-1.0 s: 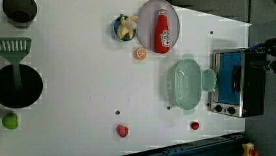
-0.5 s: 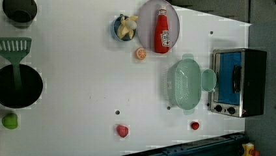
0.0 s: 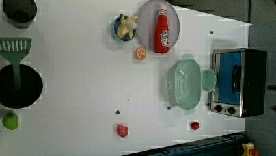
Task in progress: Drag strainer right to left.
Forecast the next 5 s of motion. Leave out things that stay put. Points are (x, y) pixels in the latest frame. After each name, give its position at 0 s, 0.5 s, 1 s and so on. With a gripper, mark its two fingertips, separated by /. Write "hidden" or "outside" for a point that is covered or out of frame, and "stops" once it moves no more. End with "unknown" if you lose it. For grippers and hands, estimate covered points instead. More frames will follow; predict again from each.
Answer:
green oval strainer: (184, 84) (184, 84) (184, 84) (184, 84) (184, 84) (174, 83) (162, 84) (149, 83) (138, 83) (122, 84) (111, 84)
black robot gripper: (268, 88)/(272, 109) (212, 85)/(218, 103) (181, 76)/(185, 94) (176, 73)/(176, 91) (175, 73)/(176, 93) (166, 74)/(167, 94) (151, 75)/(153, 96) (137, 75)/(139, 96) (125, 73)/(127, 96) (108, 74)/(110, 95) (93, 74)/(96, 97)

